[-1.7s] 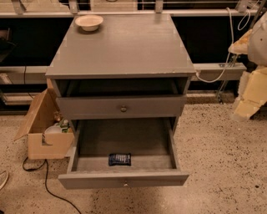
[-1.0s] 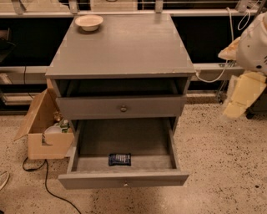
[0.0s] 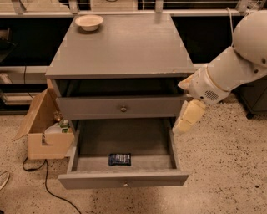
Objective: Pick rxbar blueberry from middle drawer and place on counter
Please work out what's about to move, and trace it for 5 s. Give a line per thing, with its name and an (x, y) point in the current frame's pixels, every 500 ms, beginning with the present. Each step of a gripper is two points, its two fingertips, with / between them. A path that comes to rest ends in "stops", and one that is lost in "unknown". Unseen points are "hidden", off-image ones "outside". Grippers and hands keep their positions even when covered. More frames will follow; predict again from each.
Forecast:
robot gripper with yellow fingers: (176, 132)/(178, 85) (174, 135)/(176, 89) (165, 141)/(168, 98) (154, 148)/(157, 108) (145, 153)/(149, 115) (143, 156)/(146, 120) (138, 161)/(143, 127) (132, 164)/(139, 133) (129, 162)/(135, 135) (127, 163)/(134, 135) (123, 164)/(130, 136)

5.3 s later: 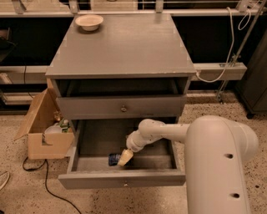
dark blue rxbar blueberry: (120, 159) (120, 159) (122, 156) (123, 153) (123, 152) (128, 150) (138, 145) (140, 140) (144, 126) (149, 112) (150, 107)
robot gripper with yellow fingers: (120, 165)/(126, 138) (117, 167)/(122, 140) (116, 162)/(121, 141) (116, 156)/(119, 143) (116, 155)/(118, 144) (121, 152)/(123, 140) (131, 145)/(133, 134) (132, 141)/(134, 129) (136, 128)/(137, 115) (140, 115)/(141, 100) (141, 111)/(142, 96)

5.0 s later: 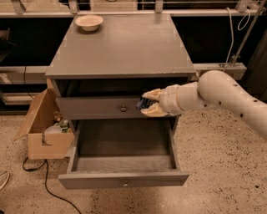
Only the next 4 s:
dark blue rxbar blueberry: (150, 107) (156, 101) (166, 86) (173, 68) (177, 59) (180, 55) (182, 53) (180, 56) (176, 61)
robot gripper with yellow fingers: (141, 111)/(142, 96) (145, 103)/(147, 88) (154, 87)/(157, 71) (160, 68)/(165, 54) (165, 58)/(170, 47) (170, 52)/(174, 44) (171, 50)/(175, 43) (168, 52)/(174, 42) (159, 55)/(174, 34)

